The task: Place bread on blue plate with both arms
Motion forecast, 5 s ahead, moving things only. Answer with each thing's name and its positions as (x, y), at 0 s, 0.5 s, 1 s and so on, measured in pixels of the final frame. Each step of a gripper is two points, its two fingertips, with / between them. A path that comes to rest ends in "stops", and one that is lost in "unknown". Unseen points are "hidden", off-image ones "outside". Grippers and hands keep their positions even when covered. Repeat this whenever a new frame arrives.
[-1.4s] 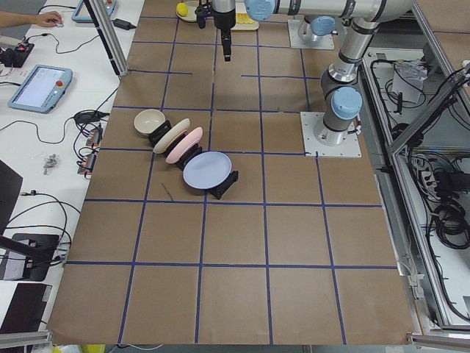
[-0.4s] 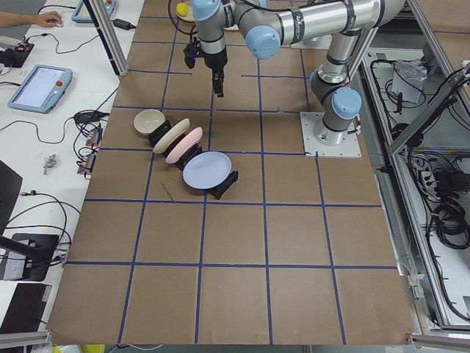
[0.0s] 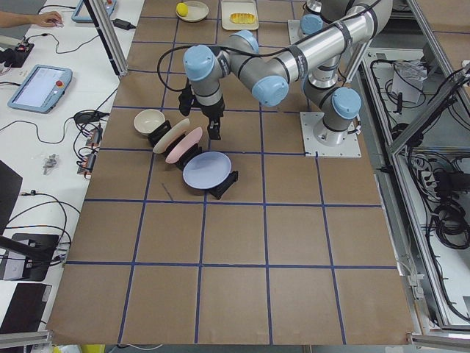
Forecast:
blue plate: (207, 170) (207, 170) (207, 170) (207, 170) (207, 170) (208, 169) (211, 162) (217, 148) (216, 124) (213, 96) (210, 69)
left gripper: (215, 140)/(214, 135) (206, 168)/(206, 162) (197, 196)/(199, 190) (194, 205)/(197, 198) (195, 204)/(198, 197) (194, 201)/(197, 197) (196, 190)/(198, 187) (201, 171)/(203, 168) (202, 144)/(204, 141) (202, 114)/(203, 111) (202, 84)/(203, 81)

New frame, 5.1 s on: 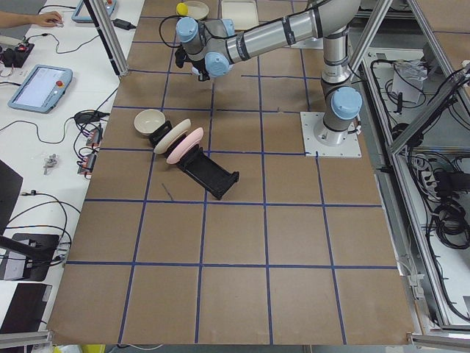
yellow bread: hidden hidden hidden (214, 34) (212, 44) (210, 55) (207, 63) stops
left gripper: (202, 81)/(203, 78) (201, 81)/(201, 77) (199, 80)/(200, 77) (201, 78)/(202, 74) (209, 72)/(209, 68) (216, 65)/(215, 61) stops
right gripper: outside outside outside (215, 35)/(214, 31) (213, 46)/(212, 42) (212, 57)/(210, 52) (212, 63)/(210, 58) outside outside outside outside

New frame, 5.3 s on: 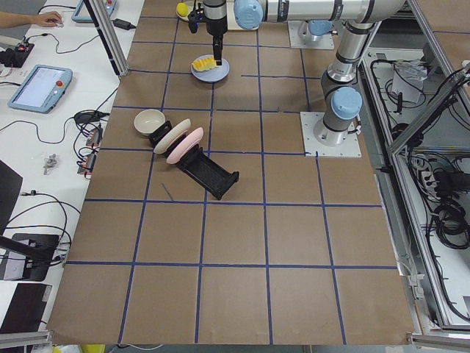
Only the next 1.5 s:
left gripper: (219, 65)/(218, 61) (214, 68)/(213, 64) (209, 71)/(207, 66) (212, 68)/(210, 64)

